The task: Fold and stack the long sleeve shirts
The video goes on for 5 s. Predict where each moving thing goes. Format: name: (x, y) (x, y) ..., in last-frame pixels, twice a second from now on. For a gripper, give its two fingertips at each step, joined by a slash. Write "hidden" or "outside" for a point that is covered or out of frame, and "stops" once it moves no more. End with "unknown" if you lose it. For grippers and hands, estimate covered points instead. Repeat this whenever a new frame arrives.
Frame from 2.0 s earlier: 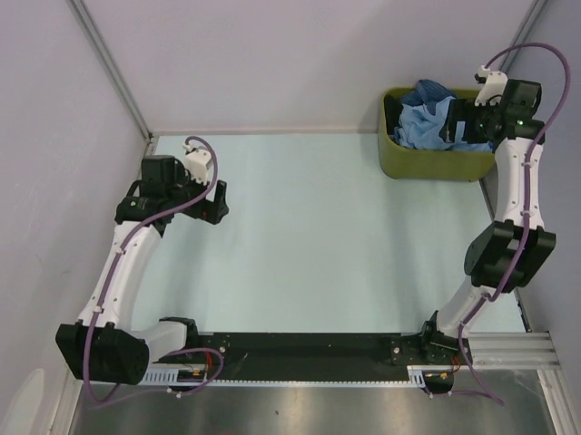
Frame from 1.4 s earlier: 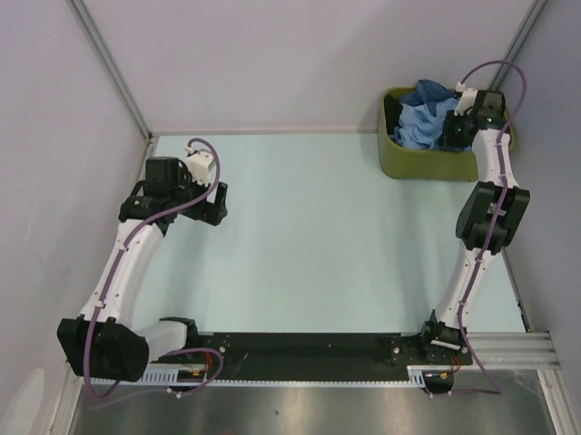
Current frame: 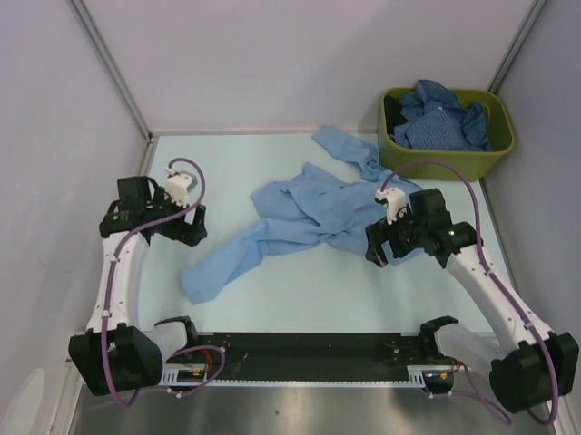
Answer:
light blue long sleeve shirt: (313, 214) (313, 214) (313, 210) (318, 204) (328, 203) (332, 198) (332, 198) (332, 197) (328, 195) (328, 196) (331, 198)
robot's left gripper: (180, 221)/(206, 233) (222, 249)/(237, 271) (206, 244)/(206, 244) (200, 211)/(200, 211) (239, 203)/(239, 203) (222, 184)/(222, 184) (218, 181)/(218, 181) (212, 174)/(212, 174) (218, 167)/(218, 167) (216, 157)/(216, 157) (216, 157)/(216, 157)
robot's right gripper: (366, 256)/(390, 240) (358, 256)/(374, 239) (358, 250)/(358, 250) (378, 220)/(378, 220) (345, 237)/(359, 207) (310, 246)/(318, 217) (297, 220)/(305, 201) (300, 203)/(300, 203) (322, 178)/(322, 178) (323, 216)/(325, 212) (305, 224)/(317, 205)

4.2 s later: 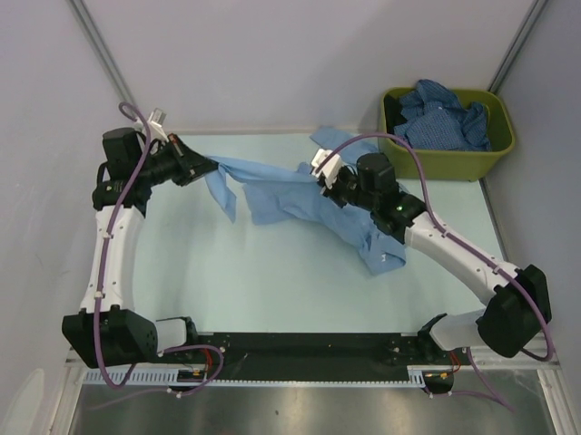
light blue long sleeve shirt: (327, 195) (329, 197) (332, 199) (337, 202) (342, 205) (348, 210) (349, 210) (350, 210) (350, 208) (350, 206) (352, 204)
robot's left gripper: (218, 164)/(218, 164) (216, 157)/(216, 157) (216, 157)/(216, 157) (215, 156)/(215, 156) (287, 223)/(289, 248) (258, 203)/(268, 225) (249, 233)/(260, 257) (256, 247)/(268, 272) (258, 245)/(267, 269) (252, 236)/(252, 236) (242, 226)/(257, 252)
robot's right gripper: (320, 183)/(320, 183) (320, 219)/(324, 213) (290, 226)/(303, 203) (303, 211)/(306, 206) (355, 170)/(355, 170) (409, 186)/(409, 186) (401, 184)/(401, 184) (392, 174)/(392, 174) (394, 166)/(394, 166) (397, 164)/(397, 164) (398, 156)/(398, 156)

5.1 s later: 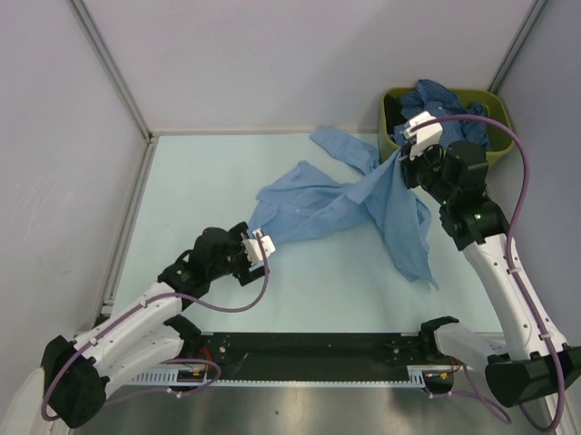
light blue long sleeve shirt: (352, 203) (353, 201) (363, 178) (337, 139) (340, 205) (316, 245) (310, 247) (303, 241) stops
robot's left gripper: (247, 237)/(261, 264) (254, 253)/(255, 255) (221, 165)/(221, 165) (153, 123)/(153, 123) (23, 143)/(23, 143) (156, 137)/(156, 137) (218, 176)/(218, 176) (213, 160)/(220, 166) (200, 168)/(220, 184) (211, 164)/(229, 179) (214, 168)/(231, 182)
robot's right gripper: (397, 155)/(397, 155) (397, 152)/(397, 152) (414, 111)/(414, 111) (460, 47)/(460, 47) (572, 102)/(572, 102) (478, 60)/(478, 60) (372, 146)/(372, 146) (348, 137)/(362, 127) (387, 166)/(410, 152) (412, 223)/(430, 220) (410, 228)/(415, 227)

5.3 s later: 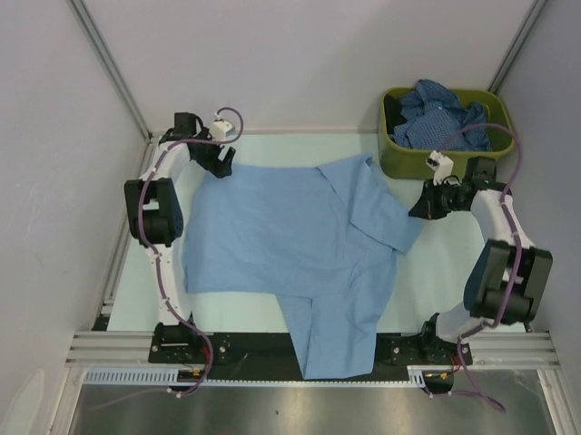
light blue long sleeve shirt: (302, 244) (301, 243) (300, 243) (300, 242) (300, 242) (299, 246) (298, 253) (298, 256) stops
robot's left gripper: (215, 160)/(231, 173) (217, 156)/(231, 169) (218, 156)/(229, 168) (224, 165)/(224, 165) (218, 151)/(224, 160) (220, 153)/(225, 167) (227, 161)/(229, 179) (225, 170)/(224, 195) (231, 153)/(228, 178) (222, 178)/(222, 178) (210, 210)/(210, 210)
robot's right gripper: (409, 213)/(409, 213) (396, 184)/(396, 184) (385, 151)/(385, 151) (373, 143)/(373, 143) (376, 148)/(376, 148) (375, 172)/(375, 172) (380, 200)/(380, 200) (390, 224)/(390, 224) (389, 229)/(389, 229) (389, 226)/(389, 226) (389, 223)/(389, 223)

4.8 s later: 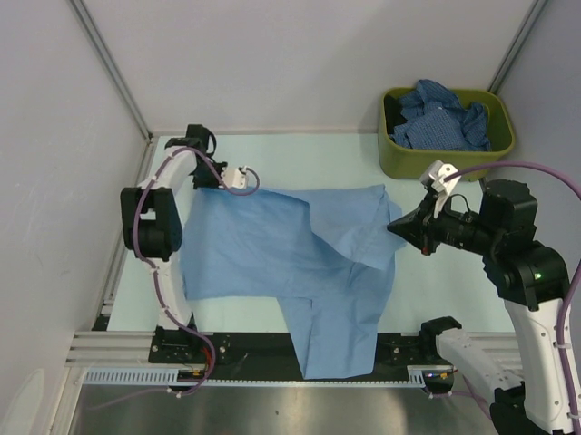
robot's left gripper: (212, 187)/(212, 187) (212, 213)/(212, 218) (187, 173)/(192, 181) (204, 181)/(212, 189) (211, 182)/(218, 190) (199, 196)/(201, 198) (179, 203)/(181, 204) (172, 202)/(182, 203) (184, 171)/(206, 186) (243, 210)/(259, 239) (234, 222)/(257, 240)
robot's right gripper: (388, 224)/(388, 224) (392, 221)/(392, 221) (389, 218)/(389, 218) (388, 223)/(388, 223) (382, 219)/(382, 219) (373, 219)/(373, 219) (384, 227)/(384, 227) (386, 230)/(386, 230) (352, 204)/(352, 204) (309, 203)/(309, 203) (276, 208)/(285, 206)

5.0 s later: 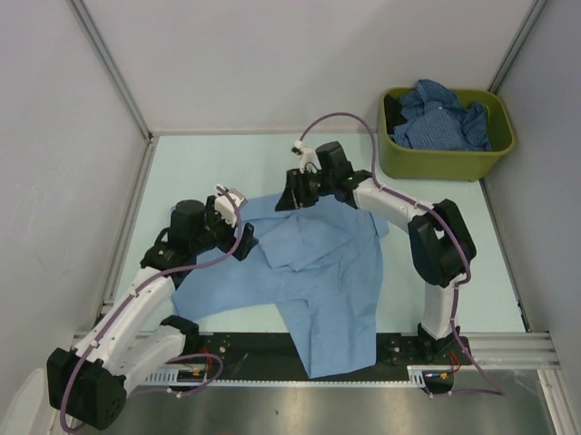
robot's left gripper: (234, 222)/(257, 240) (280, 247)/(293, 271) (280, 250)/(286, 262) (265, 247)/(265, 247) (234, 213)/(234, 213) (214, 223)/(214, 223) (214, 217)/(214, 217) (193, 217)/(193, 217) (207, 219)/(220, 218) (216, 226)/(217, 226) (198, 222)/(202, 221)
robot's right gripper: (277, 208)/(285, 206) (323, 217)/(331, 214) (336, 234)/(340, 233) (340, 238)/(345, 237) (342, 231)/(351, 227) (338, 211)/(349, 205) (339, 209)/(348, 204) (336, 200)/(345, 195) (335, 211)/(343, 206) (335, 216)/(344, 211) (338, 214)/(347, 210)

